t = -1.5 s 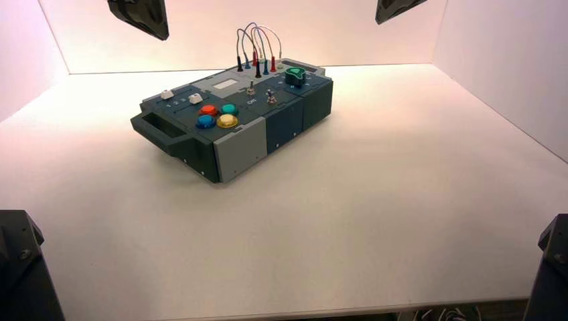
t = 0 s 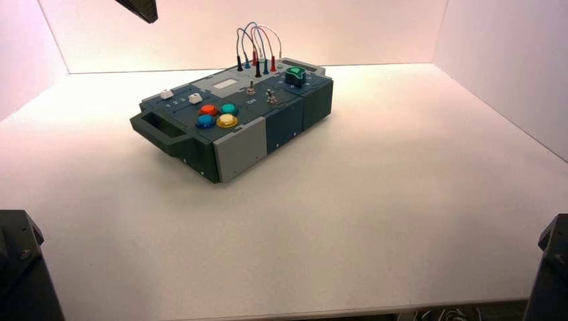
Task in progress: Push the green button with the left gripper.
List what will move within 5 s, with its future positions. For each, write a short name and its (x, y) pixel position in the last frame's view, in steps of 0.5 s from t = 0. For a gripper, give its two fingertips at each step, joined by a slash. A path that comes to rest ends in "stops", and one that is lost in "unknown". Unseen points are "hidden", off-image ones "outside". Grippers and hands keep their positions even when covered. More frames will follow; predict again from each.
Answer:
robot's left gripper: (149, 12)/(149, 12) (168, 19)/(168, 19) (196, 54)/(196, 54) (207, 73)/(207, 73) (221, 80)/(221, 80) (225, 87)/(225, 87) (226, 89)/(226, 89) (230, 98)/(230, 98) (232, 100)/(232, 100) (221, 91)/(221, 91) (219, 85)/(219, 85)
robot's right gripper: outside outside (381, 11)/(381, 11) (380, 13)/(380, 13) (379, 11)/(379, 11) (379, 11)/(379, 11) (379, 11)/(379, 11) (379, 11)/(379, 11) (379, 11)/(379, 11) (380, 17)/(381, 17) (384, 23)/(384, 23)

